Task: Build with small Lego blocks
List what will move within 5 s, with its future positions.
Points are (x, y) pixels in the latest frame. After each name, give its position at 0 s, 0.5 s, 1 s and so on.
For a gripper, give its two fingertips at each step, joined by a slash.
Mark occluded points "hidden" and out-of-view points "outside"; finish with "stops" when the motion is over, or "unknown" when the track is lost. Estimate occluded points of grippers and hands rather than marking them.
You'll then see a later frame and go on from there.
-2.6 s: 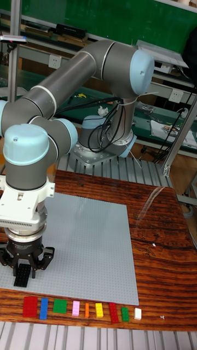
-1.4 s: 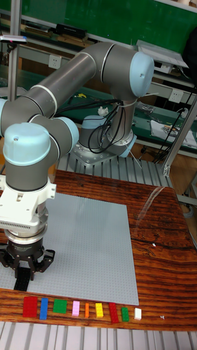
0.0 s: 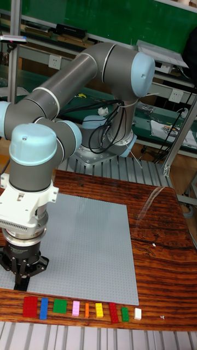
black Lego plate: (22, 279) (22, 279) (22, 279) (19, 278) (15, 278) stops
black two-finger gripper: (16, 283)/(19, 284) (17, 285)/(20, 286) (18, 287)/(21, 287) (16, 286)/(18, 287) (13, 284)/(15, 285) (10, 279)/(14, 280) (8, 274)/(13, 275) (5, 273)/(11, 274) (2, 276)/(6, 277) (0, 280)/(2, 280) (0, 280)/(3, 281)

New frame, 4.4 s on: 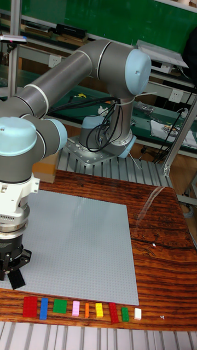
black two-finger gripper: (0, 280)/(2, 280) (0, 280)/(3, 281) (0, 280)/(3, 281) (1, 281)/(3, 281) (3, 281)/(6, 281) (4, 280)/(8, 281) (7, 280)/(10, 281) stops

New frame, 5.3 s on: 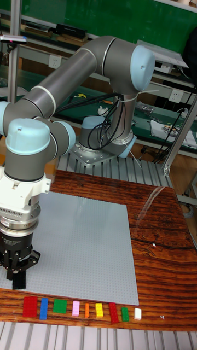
black two-finger gripper: (8, 279)/(11, 280) (7, 278)/(10, 279) (7, 277)/(10, 278) (8, 277)/(11, 278) (9, 277)/(12, 277) (10, 276)/(13, 277) (9, 276)/(12, 277) (8, 276)/(11, 277) (9, 282)/(12, 283) (10, 292)/(13, 292) (12, 297)/(15, 298)

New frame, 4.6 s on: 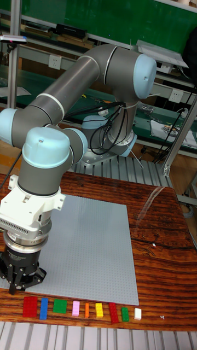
black two-finger gripper: (10, 294)/(13, 295) (13, 298)/(16, 298) (16, 301)/(19, 302) (18, 302)/(21, 303) (19, 299)/(22, 300) (20, 296)/(23, 296) (20, 294)/(23, 295) (17, 295)/(20, 296) (14, 296)/(17, 297) (11, 296)/(14, 297) (11, 297)/(14, 298)

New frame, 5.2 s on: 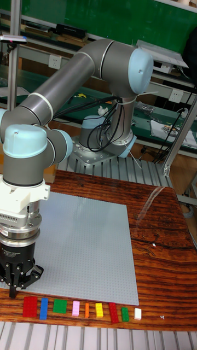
black Lego plate: (18, 277) (18, 277) (17, 277) (12, 277) (8, 278) (5, 278) stops
black two-finger gripper: (10, 297)/(14, 298) (11, 296)/(14, 297) (11, 295)/(14, 296) (7, 293)/(9, 294) (3, 291)/(4, 292) (0, 286)/(1, 287) (0, 279)/(0, 280) (0, 274)/(0, 275) (0, 277)/(0, 277) (0, 279)/(0, 280) (0, 279)/(0, 279)

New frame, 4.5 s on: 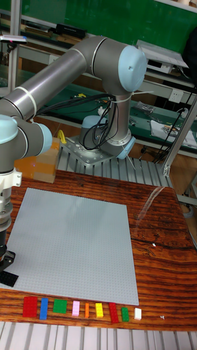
black Lego plate: (5, 278) (5, 278) (6, 278) (7, 277) (11, 275) (13, 274) (15, 273) (16, 272) stops
black two-finger gripper: (0, 279)/(0, 280) (0, 279)/(0, 279) (0, 278)/(0, 279) (0, 278)/(0, 278) (0, 274)/(0, 275) (0, 273)/(1, 274) (0, 272)/(3, 272) (1, 270)/(5, 271) (0, 269)/(11, 271) (0, 270)/(17, 272) (2, 273)/(19, 273)

